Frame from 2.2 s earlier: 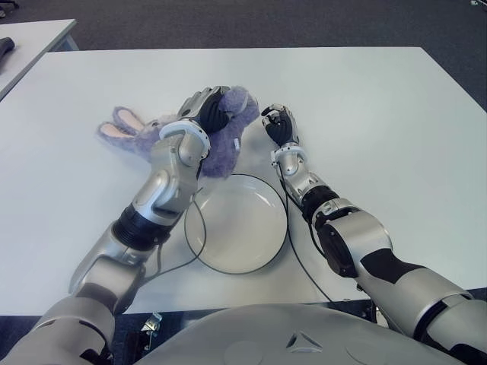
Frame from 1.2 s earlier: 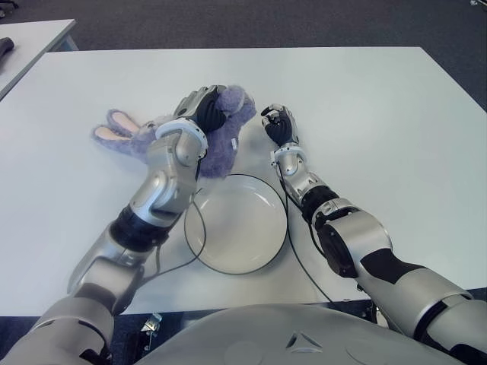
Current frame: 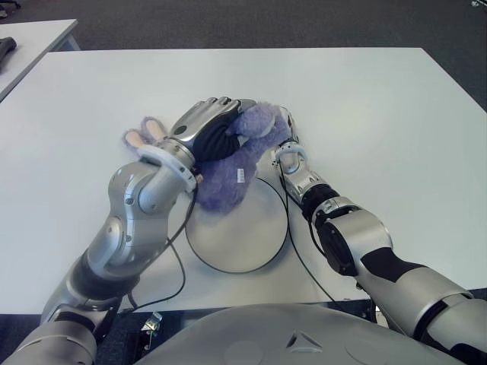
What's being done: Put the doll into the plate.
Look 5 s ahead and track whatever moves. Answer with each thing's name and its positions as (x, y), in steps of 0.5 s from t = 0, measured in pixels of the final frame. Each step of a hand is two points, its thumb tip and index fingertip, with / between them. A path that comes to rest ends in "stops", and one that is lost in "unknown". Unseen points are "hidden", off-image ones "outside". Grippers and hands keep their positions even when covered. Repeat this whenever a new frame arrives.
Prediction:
purple plush rabbit doll: (215, 156) (217, 162) (215, 166) (217, 167) (226, 172) (228, 172) (231, 167) (242, 147) (254, 137) (264, 131) (268, 129)
white plate with dark rim: (237, 224) (237, 224) (237, 224) (237, 224) (238, 224) (240, 225) (242, 219) (247, 199) (255, 184) (259, 173) (261, 170)
left robot hand: (256, 103)/(238, 109) (261, 114)/(243, 117) (260, 119)/(242, 122) (262, 121)/(244, 124) (276, 134)/(257, 138) (280, 135)/(261, 140) (287, 133)/(268, 139) (305, 125)/(288, 133) (320, 114)/(302, 124) (328, 110)/(310, 120) (336, 109)/(317, 119)
right robot hand: (272, 116)/(263, 116) (272, 116)/(262, 116) (272, 117)/(261, 116) (272, 117)/(261, 116) (272, 116)/(261, 116) (272, 116)/(261, 116) (274, 115)/(262, 115) (280, 114)/(269, 113) (292, 114)/(281, 113) (299, 116)/(288, 116) (302, 118)/(292, 118)

